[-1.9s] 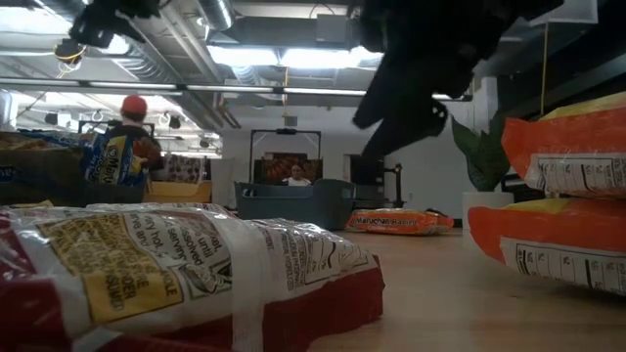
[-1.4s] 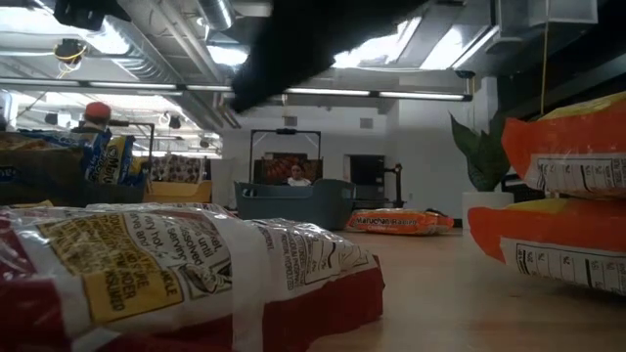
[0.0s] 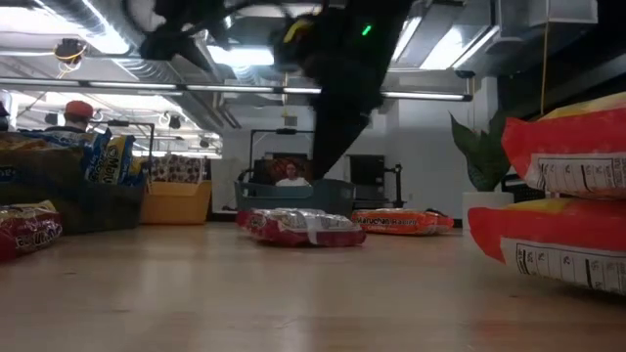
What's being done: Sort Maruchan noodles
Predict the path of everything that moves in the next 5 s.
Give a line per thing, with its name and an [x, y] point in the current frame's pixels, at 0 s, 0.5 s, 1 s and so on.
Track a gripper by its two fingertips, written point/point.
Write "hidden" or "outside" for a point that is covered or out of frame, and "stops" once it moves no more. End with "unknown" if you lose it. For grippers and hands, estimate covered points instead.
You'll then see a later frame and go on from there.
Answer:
dark red ramen packet with tape: [301, 227] [301, 227] [301, 227] [301, 227] [294, 223] [287, 215] [284, 197] [268, 179] [228, 164] [188, 150] [162, 146]
robot's left gripper: [211, 71]/[227, 52] [234, 140]/[250, 124] [252, 189]/[268, 172] [248, 221]/[271, 197] [251, 236]/[277, 210] [259, 222]/[281, 192] [253, 196]/[270, 173] [269, 142]/[283, 121] [273, 68]/[281, 53] [178, 124]/[191, 120] [154, 135]/[168, 134]
robot's right gripper: [317, 176]/[327, 168] [348, 118]/[383, 135] [346, 204]/[385, 226] [340, 205]/[377, 225] [326, 221]/[358, 233] [318, 230]/[347, 239] [327, 231]/[353, 242] [400, 168]/[410, 183] [414, 164]/[424, 172] [411, 164]/[421, 170] [409, 164]/[419, 169]

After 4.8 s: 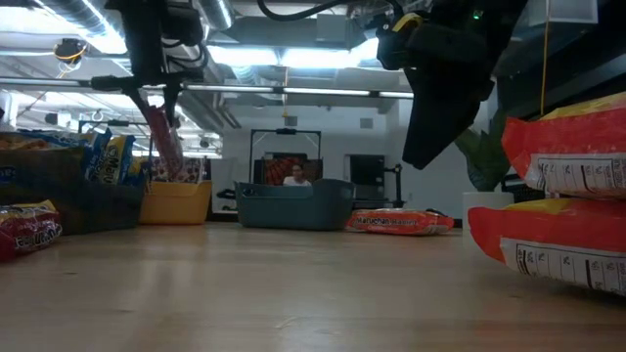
dark red ramen packet with tape: [164, 141] [159, 154] [155, 166] [154, 177] [154, 183] [154, 183] [154, 183] [154, 183] [154, 183] [154, 183] hidden
dark red roast beef ramen packet: [14, 232] [14, 232] [14, 232] [14, 232] [14, 232] [14, 232] [14, 232] [14, 232] [29, 227] [129, 223] [313, 229]
robot's left gripper: [157, 128]/[171, 126] [148, 145]/[162, 146] [149, 156]/[164, 157] [146, 163]/[162, 164] [141, 159]/[163, 161] [150, 95]/[171, 86] [53, 51]/[81, 38] outside outside [16, 250]/[81, 208] [284, 161]/[307, 118]
robot's right gripper: [408, 164]/[419, 169] [408, 164]/[418, 168] [407, 164]/[418, 168] [410, 165]/[419, 168] [410, 165]/[419, 169] [407, 164]/[415, 167] [403, 161]/[412, 167] [406, 162]/[415, 168] [409, 163]/[417, 170] [408, 161]/[413, 168] [354, 126]/[368, 150]

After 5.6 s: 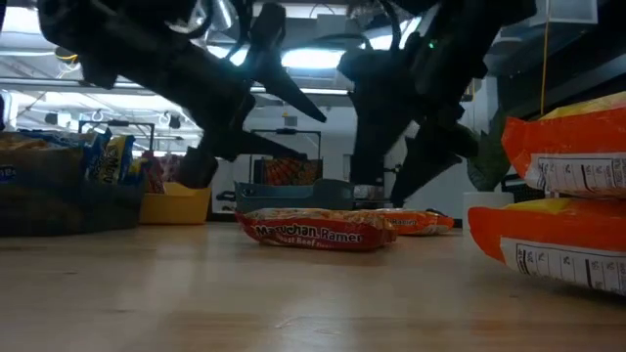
dark red roast beef ramen packet: [317, 229] [332, 215] [347, 200] [351, 192] [339, 194] [327, 196] [314, 175] [302, 139] [299, 99] [275, 86] [234, 110]
robot's left gripper: [305, 155]/[322, 120] [291, 190]/[313, 159] [261, 193]/[285, 166] [286, 177]/[308, 145] [288, 189]/[314, 150] [287, 188]/[308, 158] [303, 163]/[308, 155] [320, 94]/[320, 93] [308, 62]/[308, 62] [279, 55]/[279, 55] [227, 82]/[227, 82]
robot's right gripper: [355, 184]/[393, 202] [377, 232]/[414, 238] [416, 248]/[438, 239] [397, 241]/[420, 235] [387, 237]/[412, 232] [375, 232]/[401, 230] [393, 179]/[415, 190] [483, 128]/[493, 135] [449, 126]/[468, 136] [451, 95]/[470, 110] [454, 98]/[473, 111]

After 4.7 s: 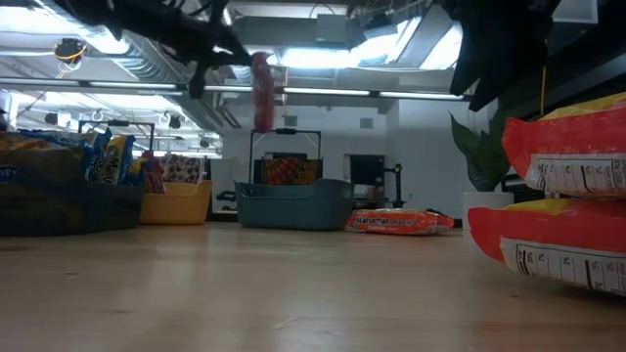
dark red roast beef ramen packet: [262, 92] [215, 121] [192, 143] [182, 159] [179, 169] [178, 176] [181, 180] [188, 183] [196, 185] stops
robot's left gripper: [259, 64]/[259, 64] [216, 91]/[216, 91] [195, 111]/[195, 111] [182, 125]/[182, 125] [186, 142]/[186, 142] [177, 147]/[177, 147] [174, 149]/[182, 142] [190, 119]/[196, 111] outside outside outside
robot's right gripper: [455, 98]/[474, 112] [454, 98]/[473, 111] [454, 98]/[473, 111] [452, 98]/[471, 110] [450, 98]/[469, 109] [449, 98]/[469, 109] [450, 98]/[469, 109] [436, 105]/[456, 114] [319, 74]/[343, 101] [264, 110]/[291, 131] [254, 135]/[282, 149]

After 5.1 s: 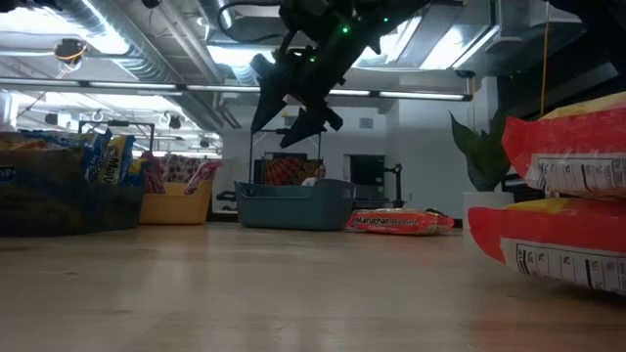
robot's left gripper: outside outside outside [205, 67]/[207, 60] [224, 105]/[224, 105] [228, 116]/[228, 116] [223, 152]/[223, 152] [200, 165]/[200, 165] [162, 140]/[162, 140] [204, 65]/[204, 65] [210, 44]/[212, 38]
robot's right gripper: [254, 133]/[282, 147] [244, 140]/[269, 153] [250, 134]/[251, 134] [273, 100]/[273, 100] [322, 50]/[322, 50] [329, 55]/[329, 55] [334, 62]/[334, 62] [334, 62]/[334, 62] [336, 64]/[336, 64] [405, 174]/[409, 174] [401, 213]/[406, 213]

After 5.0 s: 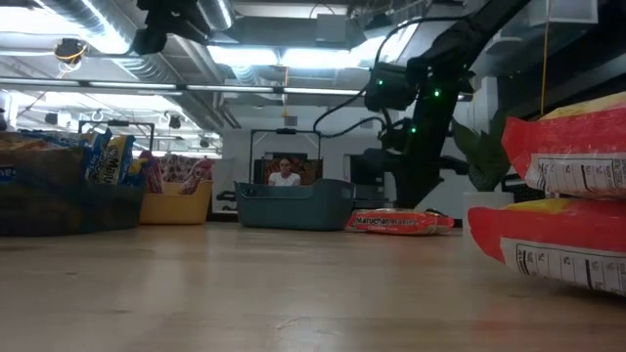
orange chicken ramen packet: [399, 222] [381, 225] [381, 227] [380, 227] [380, 227] [380, 227] [379, 227] [373, 227] [359, 227] [356, 226] [350, 226]
robot's left gripper: [210, 44]/[212, 38] [211, 28]/[215, 17] [251, 3]/outside [280, 77]/[296, 54] [289, 155]/[306, 129] [276, 226]/[300, 195] [284, 232]/[311, 196] [282, 234]/[309, 198] [270, 245]/[300, 211] [267, 248]/[300, 213] [269, 251]/[301, 217]
robot's right gripper: [401, 213]/[406, 213] [368, 209]/[373, 211] [381, 137]/[388, 141] [475, 149]/[505, 155] [456, 206]/[498, 231] [431, 203]/[469, 227] [400, 214]/[438, 243] [379, 203]/[413, 235] [365, 190]/[397, 224] [366, 190]/[398, 225] [355, 177]/[383, 212]

